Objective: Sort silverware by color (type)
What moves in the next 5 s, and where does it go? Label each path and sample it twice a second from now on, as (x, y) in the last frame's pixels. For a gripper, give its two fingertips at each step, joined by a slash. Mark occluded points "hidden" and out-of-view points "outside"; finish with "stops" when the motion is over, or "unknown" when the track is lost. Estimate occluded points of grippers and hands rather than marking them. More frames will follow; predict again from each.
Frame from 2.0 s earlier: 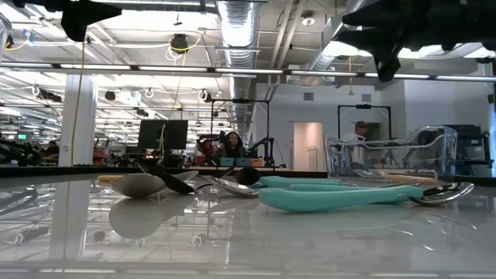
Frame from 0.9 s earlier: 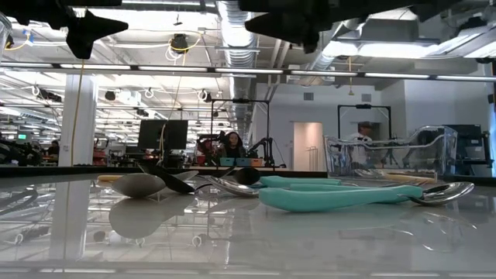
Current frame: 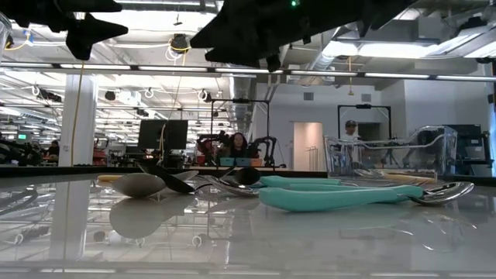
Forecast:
gray spoon with wooden handle: (149, 177) (149, 177) (149, 177) (149, 177) (149, 177) (149, 177) (151, 177) (152, 177) (155, 177) (157, 177) (160, 177)
robot's right gripper: (190, 46)/(206, 59) (173, 82)/(192, 90) (140, 115)/(168, 118) (139, 124)/(167, 127) (127, 155)/(156, 155) (134, 174)/(162, 172) (143, 180)/(170, 179) (133, 173)/(159, 172) (130, 163)/(162, 162) (140, 167)/(169, 165) (155, 183)/(182, 178)

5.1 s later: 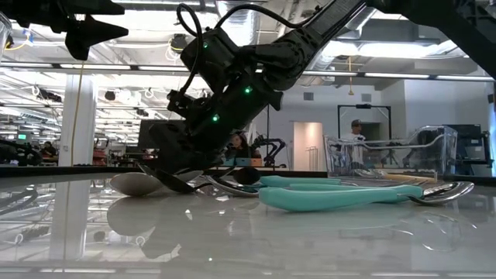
gray spoon with wooden handle: (160, 177) (166, 177) (171, 176) (173, 176) (181, 143) (191, 101) (259, 95) (328, 90) (365, 92) (381, 101) (389, 104)
robot's right gripper: (155, 183)/(182, 178) (164, 185)/(183, 183) (175, 186)/(179, 186) (174, 182)/(178, 182) (163, 163)/(167, 162) (175, 114)/(178, 114) (235, 95)/(238, 95) (317, 81)/(319, 81) (360, 78)/(362, 79) (383, 100)/(387, 100) (380, 103)/(383, 102)

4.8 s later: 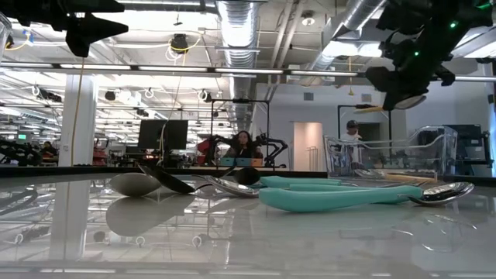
gray spoon with wooden handle: (391, 105) (391, 103) (394, 115) (401, 135) (406, 153) (407, 166) (397, 172) (390, 172) stops
clear plastic bin: (390, 156) (390, 156) (390, 156) (390, 156) (390, 156) (390, 156) (385, 156) (380, 156) stops
robot's left gripper: (128, 29)/(126, 12) (128, 28)/(125, 11) (128, 29)/(126, 12) (128, 29)/(126, 12) (128, 30)/(126, 14) (128, 30)/(126, 14) (128, 30)/(126, 14) (128, 29)/(126, 13) (128, 28)/(126, 11) (128, 18)/outside (128, 19)/outside
robot's right gripper: (384, 107)/(388, 107) (385, 100)/(388, 100) (386, 113)/(389, 113) (396, 132)/(399, 132) (404, 156)/(408, 156) (406, 167)/(412, 166) (401, 165)/(412, 164) (360, 110)/(369, 112) (371, 12)/(374, 24) outside outside

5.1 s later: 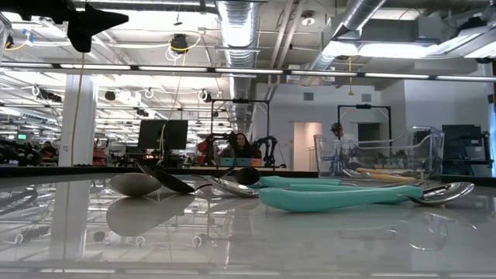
robot's left gripper: (128, 19)/outside (128, 14)/outside (128, 14)/outside (128, 15)/outside (127, 18)/outside (127, 20)/outside (128, 21)/(120, 0) (135, 34)/(121, 18) (157, 55)/(138, 49) (175, 94)/(141, 98) (167, 158)/(126, 165)
robot's right gripper: outside outside outside outside outside/(284, 2) (271, 15)/(276, 28) (262, 16)/(271, 38) (257, 38)/(268, 56) (259, 34)/(269, 53) (259, 31)/(267, 52) (259, 29)/(266, 52)

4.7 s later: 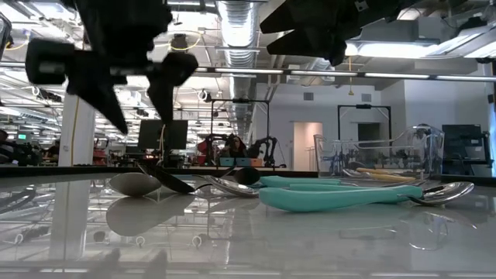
gray spoon with wooden handle: (136, 184) (136, 184) (136, 184) (144, 183) (159, 182) (176, 152) (194, 101) (211, 34) (210, 7) (218, 5) (231, 8)
dark metal spoon: (194, 181) (194, 181) (194, 181) (194, 181) (199, 181) (210, 180) (223, 180) (229, 180) stops
robot's left gripper: (174, 125)/(138, 132) (167, 170)/(125, 178) (165, 175)/(140, 180) (156, 185)/(143, 188) (165, 182)/(161, 183) (167, 165)/(163, 166) (185, 121)/(182, 122) (221, 31)/(219, 30) outside outside outside
robot's right gripper: (259, 31)/(267, 52) (259, 29)/(266, 52) (259, 28)/(266, 52) (261, 25)/(267, 50) (261, 21)/(269, 46) outside/(282, 16) outside/(330, 9) outside/(331, 19) outside outside outside

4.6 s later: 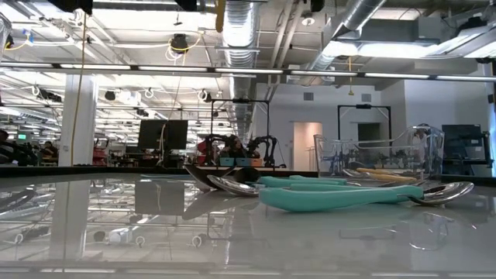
gray spoon with wooden handle: (221, 5) (234, 9) (237, 9) (238, 7) (246, 10) (248, 11) (249, 12) (269, 16) (295, 21) (320, 41) (346, 89)
robot's left gripper: outside outside outside outside outside outside outside outside outside outside (200, 8)/(200, 0)
robot's right gripper: outside outside outside outside outside outside outside outside outside (312, 32)/(314, 34) (345, 92)/(348, 92)

